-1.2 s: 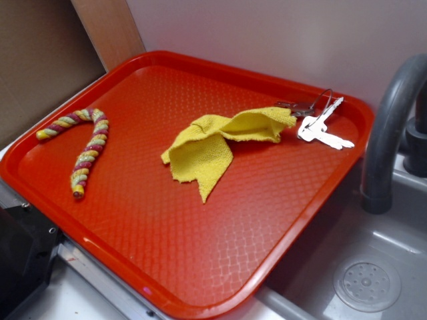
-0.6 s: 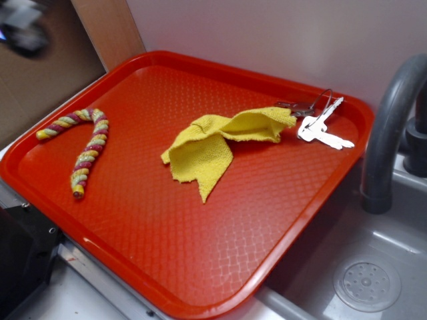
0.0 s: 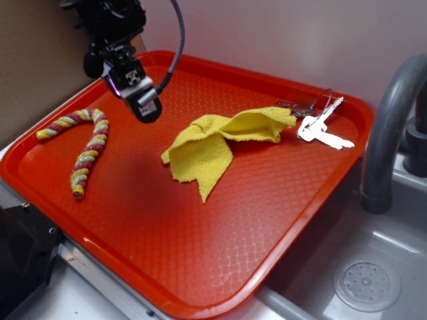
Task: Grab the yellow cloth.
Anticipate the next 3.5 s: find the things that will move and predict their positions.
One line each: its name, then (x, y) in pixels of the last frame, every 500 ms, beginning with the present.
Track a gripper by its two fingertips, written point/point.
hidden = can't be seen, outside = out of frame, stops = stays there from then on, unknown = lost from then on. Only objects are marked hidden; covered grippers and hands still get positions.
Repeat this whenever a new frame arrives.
yellow cloth: (219, 143) (219, 143) (219, 143) (219, 142) (220, 141) (184, 129) (179, 124) (174, 89)
robot's right gripper: (135, 88)/(156, 104) (133, 91)/(155, 106) (174, 106)/(201, 128) (219, 125)/(242, 152) (213, 111)/(241, 135) (182, 111)/(195, 118) (180, 111)/(189, 115) (172, 54)/(183, 57)

